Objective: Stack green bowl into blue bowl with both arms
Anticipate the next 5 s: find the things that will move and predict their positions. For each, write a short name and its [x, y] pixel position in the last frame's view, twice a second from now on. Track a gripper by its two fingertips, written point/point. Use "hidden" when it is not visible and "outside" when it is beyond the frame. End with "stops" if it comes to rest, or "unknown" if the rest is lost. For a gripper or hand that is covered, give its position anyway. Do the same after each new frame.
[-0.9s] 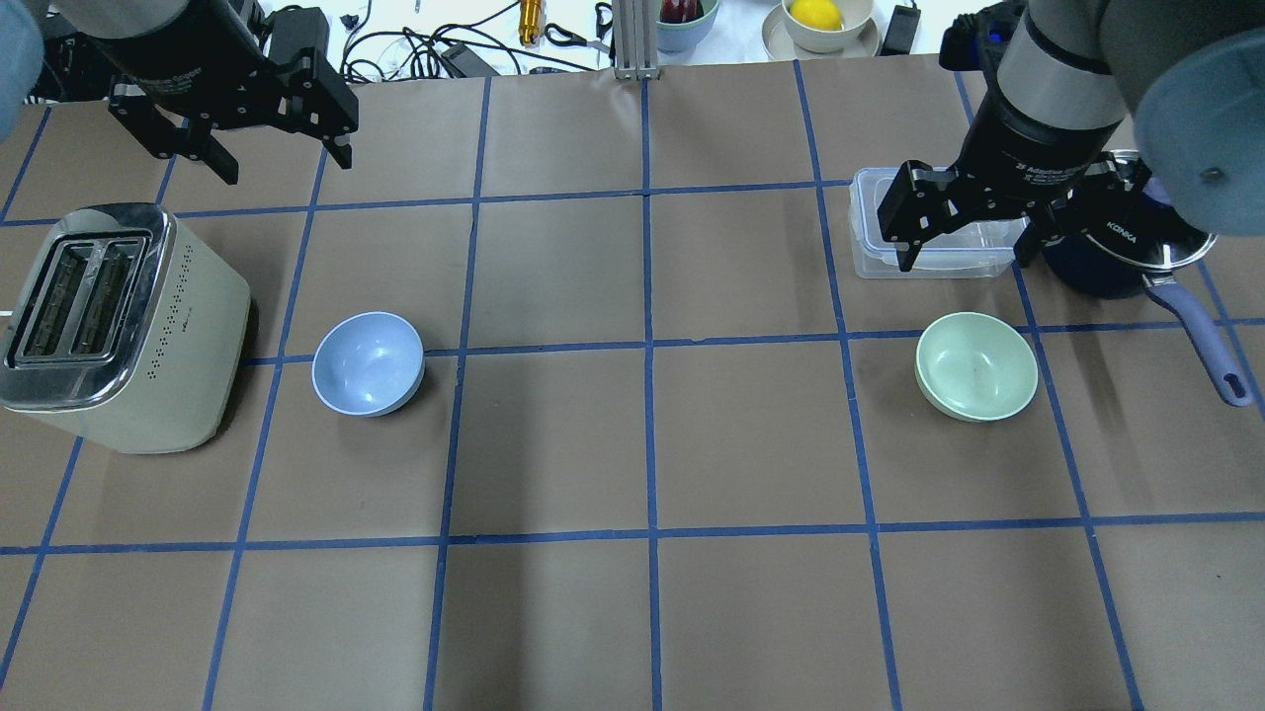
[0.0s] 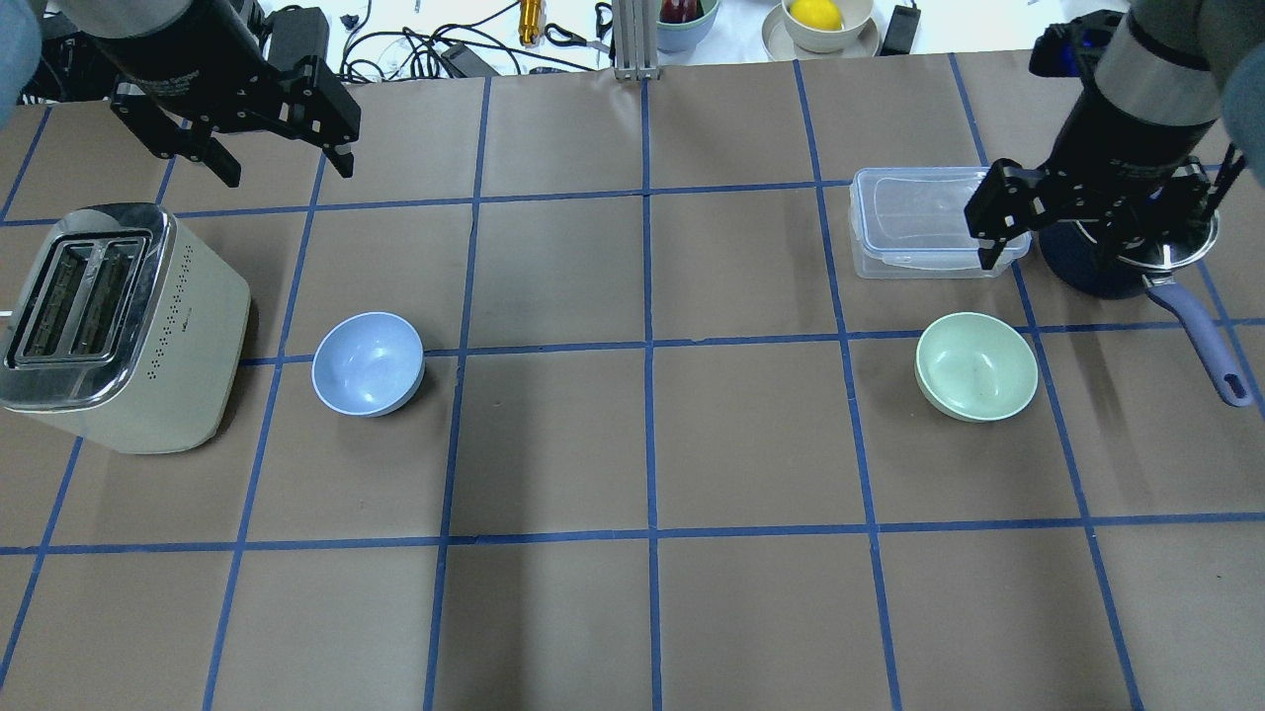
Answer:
blue bowl: [368, 363] [368, 363] [368, 363] [368, 363] [374, 364] [384, 366] [429, 360] [559, 333] [634, 330] [661, 340] [658, 334]
green bowl: [976, 367] [976, 367] [976, 367] [976, 367] [978, 358] [982, 342] [992, 324] [1020, 305] [1030, 301] [1024, 306] [950, 289]
robot's left gripper: [241, 178]/[345, 168] [243, 183]/[347, 173] [265, 230]/[363, 222] [333, 314]/[415, 307] [379, 363]/[449, 358] [405, 382]/[450, 379] [469, 344]/[473, 344] [618, 296]/[622, 295] [689, 320]/[692, 319] [658, 293]/[693, 287] [488, 212]/[570, 207]
robot's right gripper: [986, 260]/[1092, 261] [1066, 254]/[1159, 260] [1021, 284]/[1100, 293] [988, 336]/[1061, 344] [981, 358]/[1044, 365] [1014, 355]/[1020, 356] [1043, 323]/[1046, 323] [1076, 294]/[1079, 294] [1082, 297]/[1085, 297] [1078, 303]/[1081, 302] [1015, 285]/[1019, 285]

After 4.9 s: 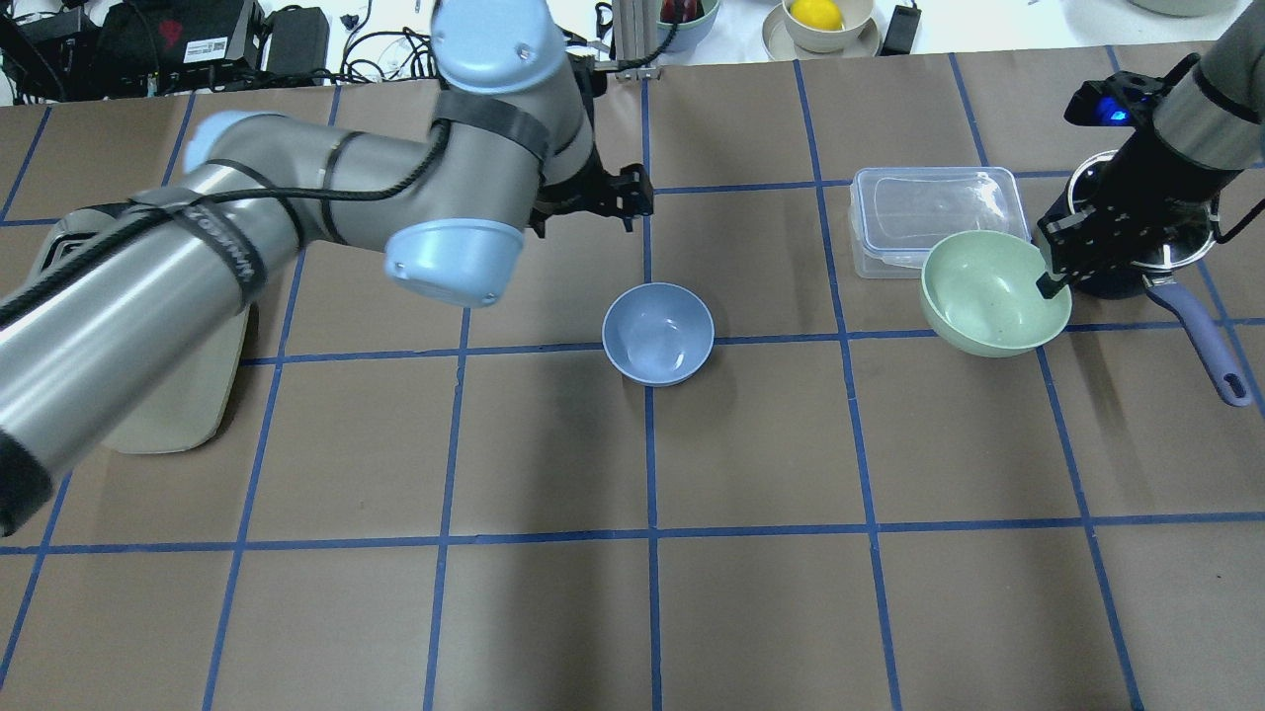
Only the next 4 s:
green bowl: [994, 294] [840, 277] [742, 292] [665, 311] [654, 318] [658, 328] stops
robot's left gripper: [547, 229]/[623, 223] [355, 195]/[451, 189] [279, 177]/[383, 169] [269, 218]/[372, 209] stops
robot's right gripper: [1043, 291]/[1046, 290] [898, 272]/[901, 272] [754, 291]/[757, 290] [720, 309]/[723, 309] [707, 315]/[710, 315] [695, 299]/[734, 297] [773, 247]/[854, 251] [872, 254]/[971, 256] [888, 249]/[995, 250]

